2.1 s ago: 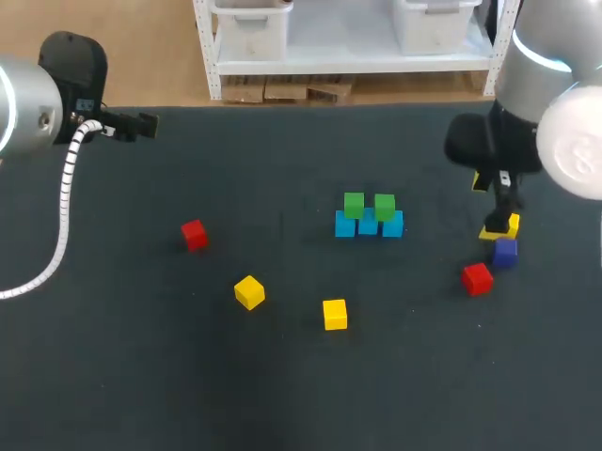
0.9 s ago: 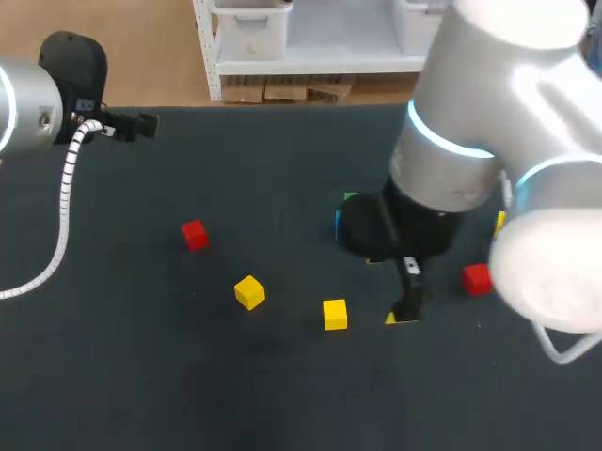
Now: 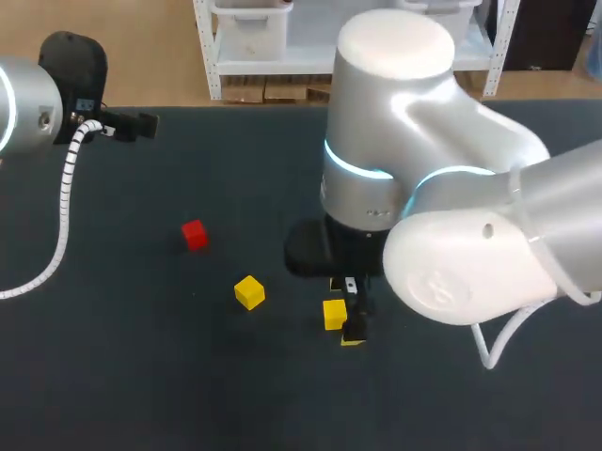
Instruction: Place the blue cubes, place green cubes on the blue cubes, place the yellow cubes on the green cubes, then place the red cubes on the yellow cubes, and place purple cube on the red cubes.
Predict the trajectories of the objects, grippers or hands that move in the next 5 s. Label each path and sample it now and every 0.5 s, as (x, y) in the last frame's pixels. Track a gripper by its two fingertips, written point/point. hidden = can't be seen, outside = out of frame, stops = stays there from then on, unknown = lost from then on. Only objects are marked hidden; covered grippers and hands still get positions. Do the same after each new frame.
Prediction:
yellow cube: (335, 315) (335, 315) (335, 315) (339, 303) (361, 243) (371, 205) (367, 197) stops
robot's right gripper: (350, 340)/(339, 288) (338, 337)/(329, 288) (335, 327)/(329, 295) (338, 311)/(335, 294) (356, 243)/(355, 226) (371, 210)/(370, 193) (367, 203)/(367, 187) stops

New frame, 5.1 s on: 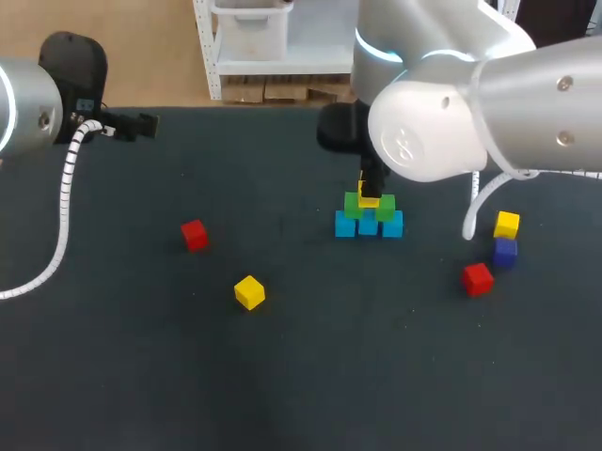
robot's right gripper: (368, 201)/(368, 186) (370, 196)/(370, 182) (372, 198)/(372, 184) (372, 209)/(370, 172) (376, 206)/(375, 164) (376, 199)/(375, 172) (374, 195)/(373, 177) (373, 194)/(372, 180) (372, 195)/(371, 181) (378, 190)/(379, 149) (441, 178)/(446, 135)

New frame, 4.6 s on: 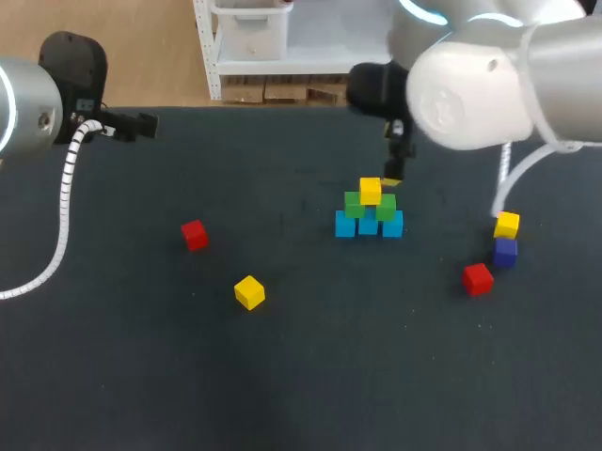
yellow cube: (506, 225) (506, 225) (506, 225) (506, 225) (506, 225) (506, 225) (506, 225) (506, 226) (504, 220) (496, 204) (471, 172)
robot's right gripper: (386, 184)/(388, 141) (454, 183)/(460, 139) (503, 211)/(506, 167) (522, 238)/(522, 194) (515, 244)/(514, 201) (509, 242)/(509, 202) (512, 237)/(512, 211) (512, 238)/(513, 202) (507, 229)/(507, 215) (501, 210)/(500, 196) (476, 177)/(472, 161)

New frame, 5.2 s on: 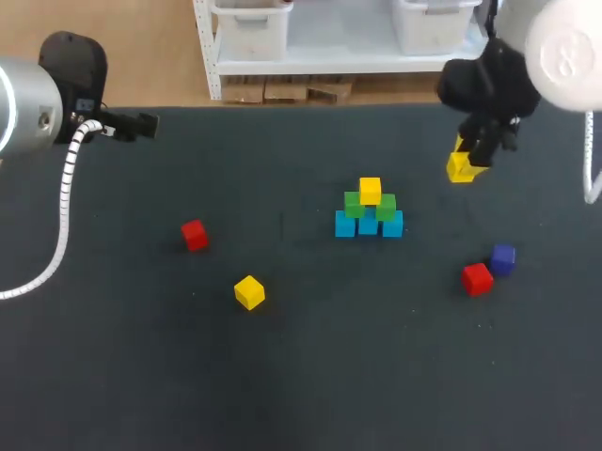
yellow cube: (460, 167) (436, 170) (423, 183) (410, 186) (398, 188) (395, 190) (393, 189) stops
robot's right gripper: (467, 173)/(462, 158) (442, 174)/(437, 161) (429, 187)/(424, 173) (410, 188)/(407, 175) (402, 194)/(399, 181) (398, 193)/(395, 181) (395, 192)/(393, 180) (394, 192)/(391, 180) (393, 193)/(391, 181) (393, 196)/(389, 182) (399, 194)/(393, 165)

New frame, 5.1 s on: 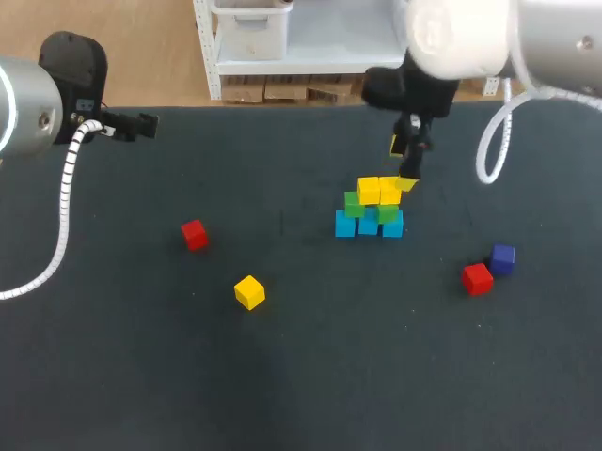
robot's left gripper: (94, 106)/(150, 124) (94, 106)/(150, 124) (94, 106)/(150, 124) (94, 106)/(150, 124) (94, 106)/(150, 124) (94, 106)/(150, 124) (94, 106)/(150, 124) (94, 106)/(150, 124) (156, 121)/(202, 162) (187, 191)/(230, 230) (207, 236)/(248, 270)
robot's right gripper: (402, 188)/(397, 156) (434, 161)/(435, 125) (468, 125)/(478, 86) (511, 114)/(532, 76) (544, 110)/(575, 75) (566, 110)/(600, 76) (558, 111)/(596, 77) stops

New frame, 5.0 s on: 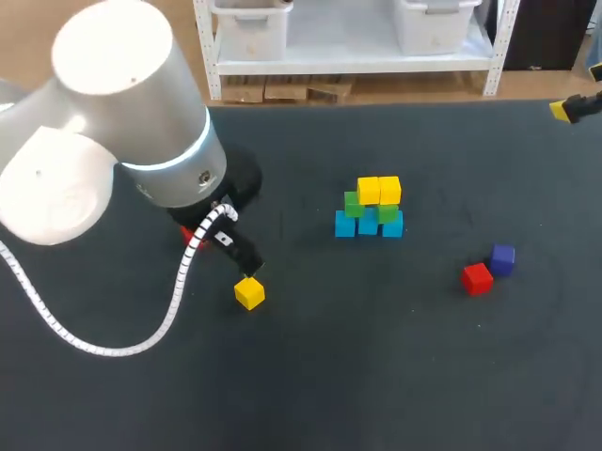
yellow cube: (249, 292) (249, 292) (249, 292) (246, 289) (243, 286) (241, 285) (241, 284) (242, 272) (242, 225) (255, 194) (293, 166)
robot's left gripper: (207, 236)/(248, 270) (228, 255)/(261, 290) (232, 264)/(260, 292) (240, 270)/(251, 281) (223, 254)/(249, 282) (215, 270)/(246, 301) (220, 266)/(253, 301) (232, 273)/(242, 286) (233, 219)/(237, 235) (246, 184)/(247, 200) (286, 156)/(287, 171)

